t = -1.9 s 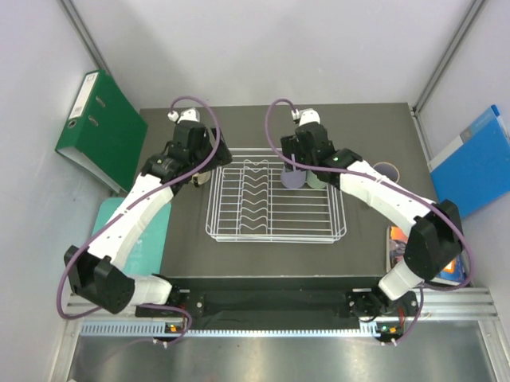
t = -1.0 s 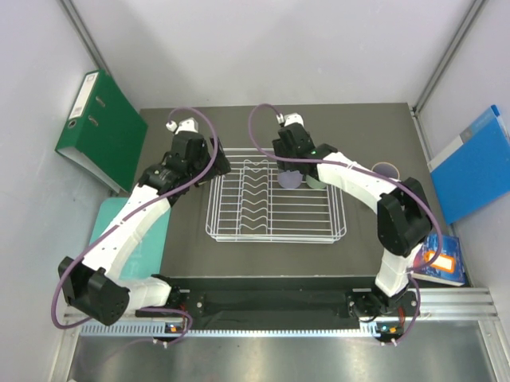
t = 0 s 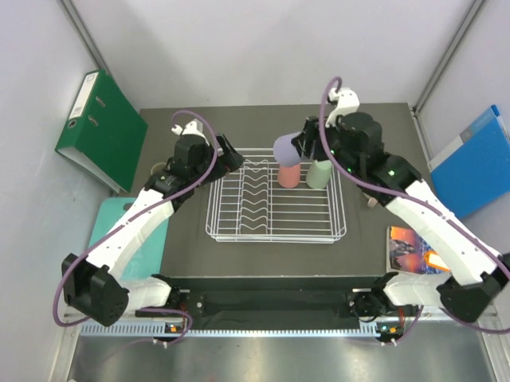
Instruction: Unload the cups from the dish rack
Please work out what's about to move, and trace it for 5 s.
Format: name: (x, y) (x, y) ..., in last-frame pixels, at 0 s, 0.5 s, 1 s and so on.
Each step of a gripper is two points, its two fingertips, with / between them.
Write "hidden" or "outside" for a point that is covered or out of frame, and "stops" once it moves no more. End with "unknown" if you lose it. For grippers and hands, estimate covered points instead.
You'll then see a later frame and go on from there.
purple cup: (292, 148) (292, 160) (289, 154) (287, 152) (283, 155) (281, 157) (235, 184) (199, 210) (195, 222) (213, 214) (235, 235)
robot's left gripper: (220, 170)/(243, 159) (251, 146)/(258, 135) (266, 146)/(267, 137) (264, 148)/(263, 141) (274, 154)/(274, 152) (273, 155)/(274, 155) (233, 182)/(235, 182) (205, 205)/(207, 205) (206, 214)/(208, 214) (222, 207)/(224, 207) (251, 227)/(253, 228)
robot's right gripper: (296, 139)/(316, 136) (305, 149)/(313, 151) (303, 144)/(307, 144) (299, 142)/(304, 143) (294, 145)/(297, 146) (294, 149)/(298, 151) (308, 155)/(320, 158) (314, 158)/(328, 161) (315, 164)/(329, 166) (319, 165)/(333, 167) (319, 167)/(333, 169)

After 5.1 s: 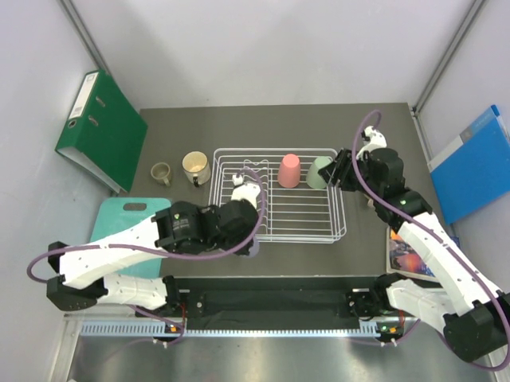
purple cup: (241, 241) hidden hidden (242, 253) stops
pink cup: (289, 171) (289, 171) (289, 171) (289, 171) (289, 171) (289, 171) (289, 171) (289, 171) (286, 163) (294, 152) (306, 163)
robot's left gripper: (249, 242)/(251, 242) (243, 260)/(245, 260) (252, 258)/(254, 259) (250, 242)/(271, 250) (239, 200)/(268, 207) (245, 189)/(278, 195) (243, 189)/(275, 194) (243, 193)/(276, 198) (242, 194)/(275, 199) (241, 185)/(272, 187) (258, 174)/(286, 174)
robot's right gripper: (320, 171)/(334, 173) (321, 175)/(335, 177) (321, 176)/(335, 178) (321, 177)/(336, 178) (316, 176)/(331, 176) (293, 157)/(318, 154) (282, 163)/(305, 159) (282, 166)/(294, 164) (276, 160)/(292, 157) (289, 134)/(308, 132) (307, 173)/(319, 171)

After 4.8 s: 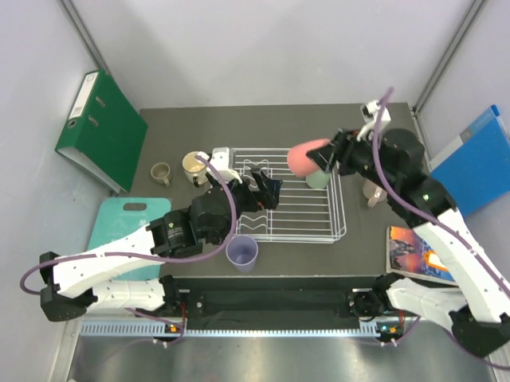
pink cup: (308, 157) (303, 171) (299, 173) (294, 178) (296, 173) (290, 187) (306, 200) hidden hidden (293, 252) (293, 256)
robot's left gripper: (250, 180)/(280, 180) (265, 169)/(291, 169) (268, 169)/(292, 168) (287, 174)/(299, 175) (297, 172)/(300, 173) (300, 184)/(301, 184) (318, 201)/(321, 202) (308, 254)/(310, 256) (298, 261)/(300, 262) (305, 252)/(307, 253) (306, 256)/(308, 257)
robot's right gripper: (310, 152)/(326, 150) (307, 171)/(316, 171) (309, 166)/(311, 165) (306, 173)/(303, 171) (305, 172)/(302, 171) (307, 160)/(319, 161) (336, 153)/(356, 156) (338, 164)/(359, 167) stops

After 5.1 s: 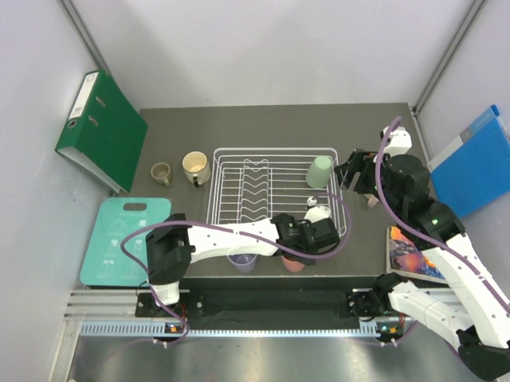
light green cup: (319, 173) (319, 173) (319, 173) (319, 173) (319, 173) (319, 173) (319, 173) (317, 174) (320, 171) (313, 181) (301, 187)
robot's left gripper: (306, 257)/(307, 258) (302, 258)/(316, 265) (309, 244)/(329, 253) (273, 205)/(301, 209) (258, 193)/(289, 196) (248, 190)/(279, 193) (250, 189)/(281, 191) (256, 189)/(287, 191) (254, 183)/(286, 180) (268, 182)/(293, 179) (280, 181)/(299, 179)
robot's right gripper: (336, 167)/(359, 168) (335, 168)/(359, 168) (336, 168)/(360, 168) (323, 174)/(348, 173) (302, 162)/(326, 159) (304, 158)/(328, 156) (310, 165)/(334, 164) (310, 167)/(326, 166) (329, 137)/(347, 137) (316, 181)/(327, 181) (315, 178)/(320, 178)

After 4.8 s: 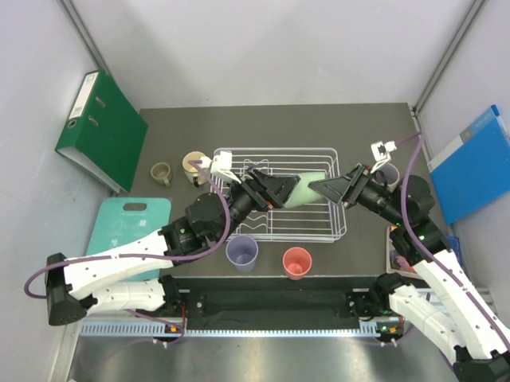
pink cup: (296, 263) (296, 263) (296, 263) (296, 263) (296, 263) (296, 263) (294, 269) (292, 272) (286, 266) (287, 259) (288, 259)
light green cup: (303, 189) (297, 185) (300, 179) (299, 190) hidden hidden (292, 267) (292, 264) (287, 261) (288, 253) (289, 253)
robot's left gripper: (279, 179)/(298, 177) (285, 185)/(302, 184) (303, 187)/(304, 187) (311, 188)/(314, 188) (330, 209)/(335, 211) (309, 239)/(313, 241) (303, 269)/(306, 272) (304, 269)/(308, 271) (297, 269)/(300, 271) (298, 258)/(301, 259) (294, 254)/(304, 259)
robot's right gripper: (312, 182)/(318, 182) (308, 179)/(310, 178) (307, 180)/(307, 180) (328, 149)/(347, 149) (350, 156)/(379, 162) (349, 160)/(379, 166) (348, 164)/(378, 168) (344, 166)/(375, 170) stops

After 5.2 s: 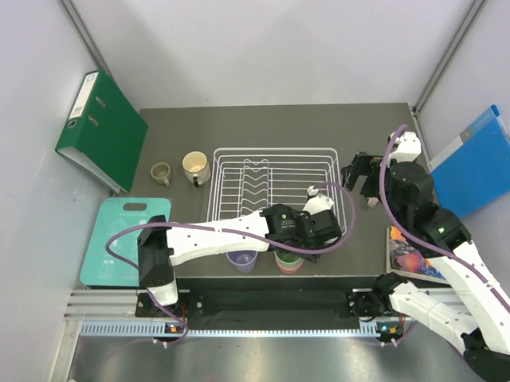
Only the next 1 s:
robot's left gripper: (294, 245)/(313, 254) (292, 215)/(325, 229) (230, 180)/(263, 181)

